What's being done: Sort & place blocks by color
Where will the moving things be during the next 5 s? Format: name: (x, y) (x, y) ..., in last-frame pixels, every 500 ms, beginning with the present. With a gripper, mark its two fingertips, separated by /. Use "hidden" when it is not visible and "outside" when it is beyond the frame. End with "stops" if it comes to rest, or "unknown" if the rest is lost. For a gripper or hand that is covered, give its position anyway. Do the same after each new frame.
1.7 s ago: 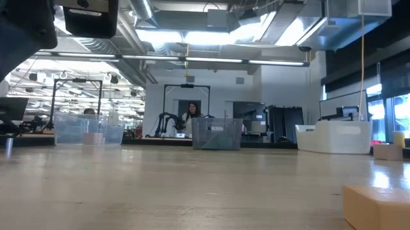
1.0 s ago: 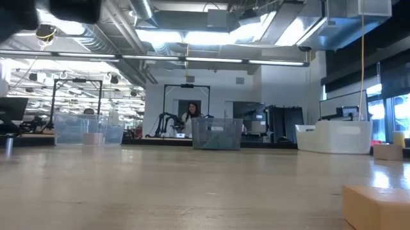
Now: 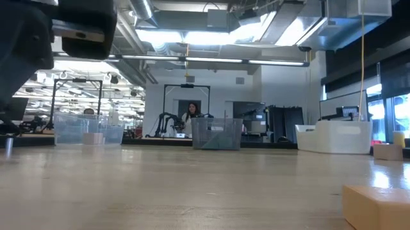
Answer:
wooden rectangular block: hidden hidden hidden (137, 79) (150, 52) (121, 66) (113, 85) (111, 106) (109, 127) (108, 139) (108, 139)
robot's left gripper: outside outside outside (166, 80)/(166, 70) (144, 55)/(152, 51) (120, 72)/(127, 72) (109, 90)/(117, 91) (101, 120)/(109, 121) (106, 131)/(114, 133) (103, 129)/(115, 131) (128, 81)/(137, 78)

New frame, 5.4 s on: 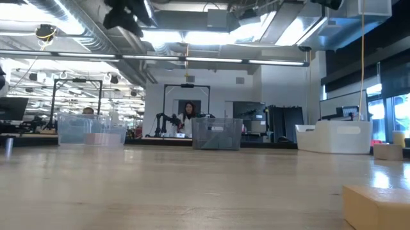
small wooden block: (388, 152) (388, 152) (388, 152) (388, 152) (384, 152) (366, 151) (357, 151) (317, 140) (263, 114) hidden hidden
robot's left gripper: (145, 37)/(151, 27) (142, 14)/outside outside outside outside outside outside outside outside (153, 9)/outside (194, 14)/outside
robot's right gripper: outside/(311, 1) (320, 45)/(331, 56) (365, 111)/(389, 110) (364, 134)/(392, 131) (363, 153)/(393, 147) (353, 160)/(381, 156) (352, 160)/(365, 159) (324, 156)/(336, 158) (258, 116)/(264, 122) (219, 54)/(222, 55) (213, 36)/(216, 36)

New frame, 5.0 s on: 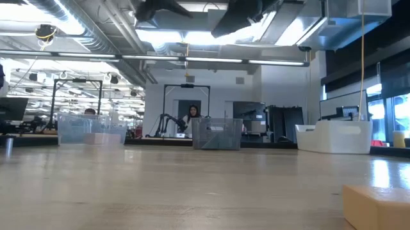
small wooden block: hidden hidden hidden hidden hidden hidden (181, 49) (139, 54) (102, 70) (95, 88) (94, 113)
robot's left gripper: (194, 14)/outside (214, 30)/(225, 14) (214, 34)/(225, 18) (213, 35)/(224, 20) (212, 36)/(219, 27) (207, 42)/(215, 33) (187, 49)/(194, 43) (135, 53)/(142, 51) (101, 67)/(109, 67) (97, 85)/(104, 87) (95, 112)/(101, 115)
robot's right gripper: (213, 36)/(216, 36) (215, 38)/(217, 37) (212, 34)/(214, 35) (212, 35)/(214, 36) (210, 39)/(213, 39) (210, 35)/(213, 36) (222, 0)/(224, 5) outside/(245, 4) (247, 0)/(248, 8) stops

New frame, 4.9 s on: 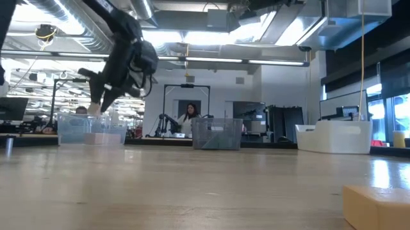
small wooden block: (94, 110) (92, 127) (84, 137) stops
robot's left gripper: (94, 107)/(101, 110) (90, 122)/(96, 125) (87, 120)/(96, 125) (107, 104)/(114, 107) (138, 57)/(143, 51) (143, 0)/outside outside outside stops
robot's right gripper: (247, 0)/(249, 9) outside/(249, 9) outside/(249, 9) (257, 2)/(256, 12) outside/(292, 20) outside outside/(347, 5) outside/(397, 70) outside/(388, 161) outside/(379, 154) outside/(394, 190)

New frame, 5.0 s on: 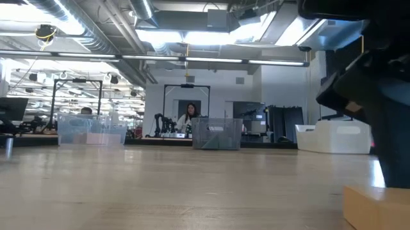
orange block: (381, 211) (384, 190) (359, 178) (334, 167) (306, 125) (299, 58) (310, 47) (321, 78) (330, 108) (333, 128) hidden
robot's left gripper: outside outside outside outside outside outside outside (162, 1)/outside (186, 24)/(186, 13) (189, 30)/(190, 19) (189, 30)/(190, 20)
robot's right gripper: outside/(394, 190) outside/(377, 210) outside outside (296, 144)/(293, 142) (294, 72)/(294, 70) (302, 57)/(304, 56) (337, 81)/(340, 80) (325, 113)/(328, 113) (327, 131)/(330, 131) (321, 141)/(329, 139)

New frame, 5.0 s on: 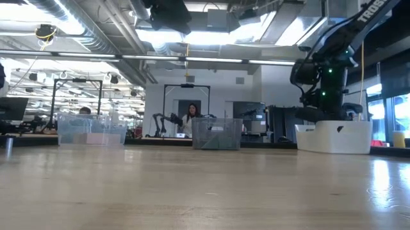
robot's left gripper: (189, 30)/(190, 20) (189, 30)/(189, 19) (186, 20)/(183, 5) (182, 10)/outside (179, 5)/outside (178, 3)/outside outside outside outside outside (173, 2)/outside
robot's right gripper: (321, 141)/(329, 139) (308, 96)/(315, 96) (325, 37)/(325, 47) outside/(387, 13) outside outside outside outside outside outside outside

